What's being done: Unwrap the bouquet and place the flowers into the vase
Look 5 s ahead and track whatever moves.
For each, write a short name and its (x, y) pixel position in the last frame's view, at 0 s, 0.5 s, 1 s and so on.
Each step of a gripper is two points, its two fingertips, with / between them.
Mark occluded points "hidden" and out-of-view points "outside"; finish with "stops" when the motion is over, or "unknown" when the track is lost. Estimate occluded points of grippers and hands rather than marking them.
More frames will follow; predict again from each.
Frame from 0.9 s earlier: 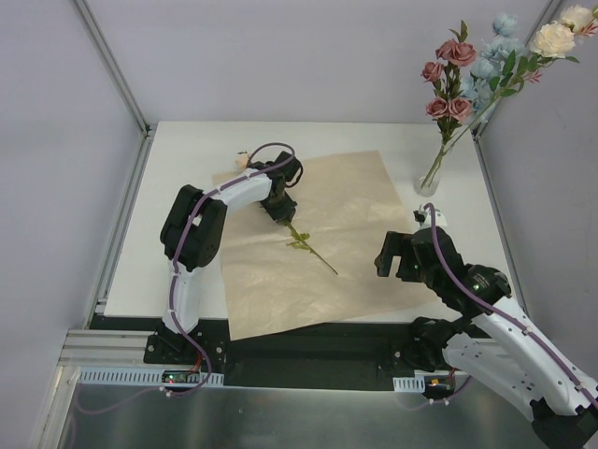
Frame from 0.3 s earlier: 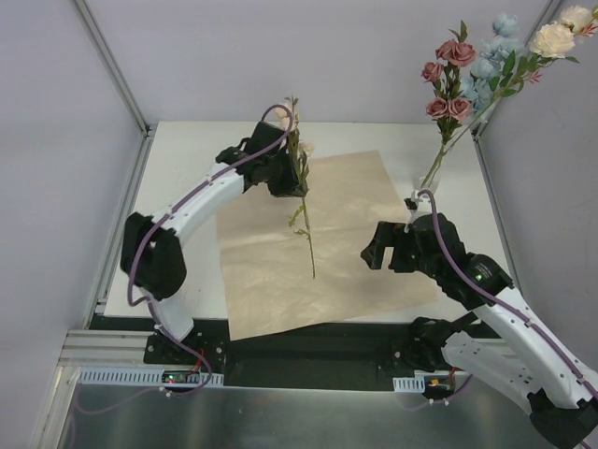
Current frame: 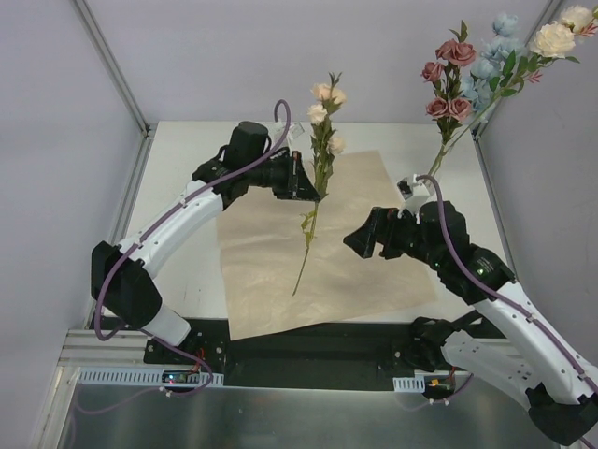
peach rose stem: (320, 170) (336, 208) (336, 207) (336, 206) (398, 176) (477, 117) (523, 72) (507, 65) (483, 64) (483, 59) (467, 70)
robot's left gripper: (320, 198)/(321, 198) (328, 237)/(328, 238) (328, 236)/(329, 237) (328, 237)/(328, 237) (319, 231)/(329, 237) (313, 227)/(325, 235) stops
robot's right gripper: (346, 239)/(371, 235) (332, 226)/(345, 224) (328, 220)/(340, 220) (328, 219)/(331, 219) (363, 207)/(363, 207) (514, 124)/(514, 124) (512, 92)/(512, 92) (507, 69)/(507, 69) (490, 71)/(490, 71) (494, 61)/(494, 61) (474, 78)/(474, 78)

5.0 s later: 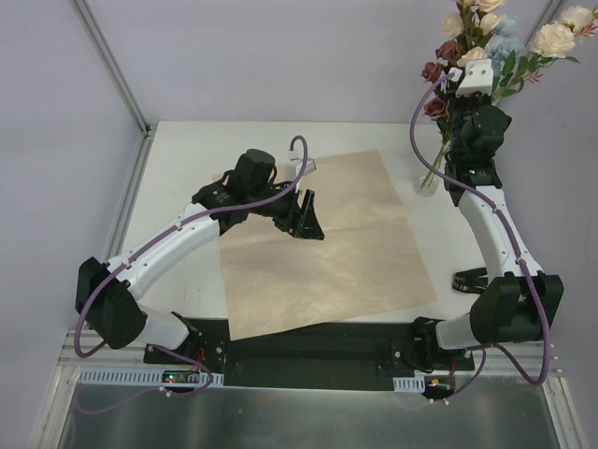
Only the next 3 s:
peach rose stem: (466, 71) (468, 83) (469, 95) (463, 106) (460, 114) stops
robot's right gripper: (473, 80)/(473, 80) (471, 102)/(471, 102) (465, 117)/(465, 117) (458, 129)/(458, 129) (452, 136)/(459, 137) (453, 143)/(478, 148) (442, 185)/(471, 193)

